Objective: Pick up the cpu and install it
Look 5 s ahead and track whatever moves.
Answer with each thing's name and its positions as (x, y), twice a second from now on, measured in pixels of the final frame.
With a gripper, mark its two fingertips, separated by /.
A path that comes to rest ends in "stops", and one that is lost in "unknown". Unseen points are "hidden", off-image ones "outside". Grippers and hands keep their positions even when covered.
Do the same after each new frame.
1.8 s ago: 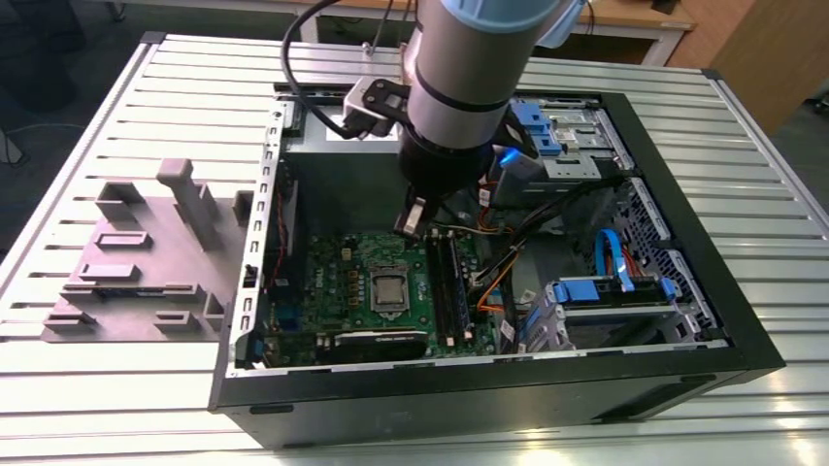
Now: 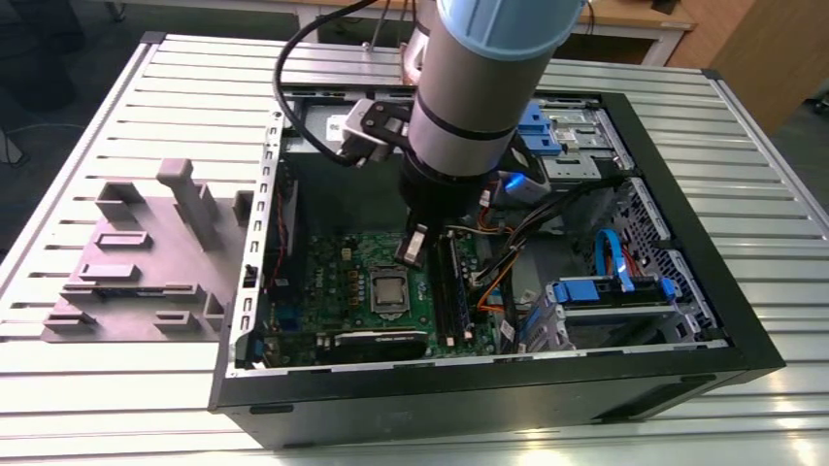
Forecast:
gripper: (419, 263)/(419, 263) (419, 264)/(419, 265) (419, 265)/(419, 265) (419, 268)/(419, 268) (419, 272)/(419, 272) (418, 276)/(418, 277) stops

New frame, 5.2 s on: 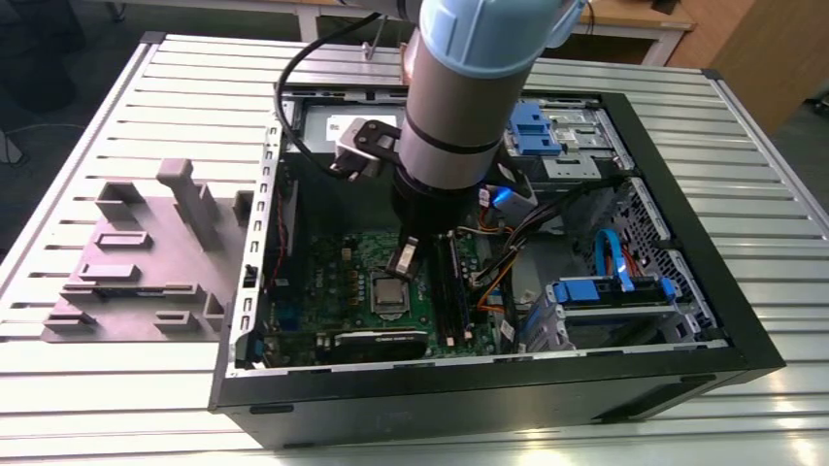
gripper: (413, 278)/(413, 278) (413, 280)/(413, 280) (413, 282)/(413, 282) (413, 283)/(413, 283) (413, 284)/(413, 284) (413, 285)/(413, 285) (414, 286)/(414, 286) (415, 287)/(415, 287) (415, 289)/(415, 289) stops

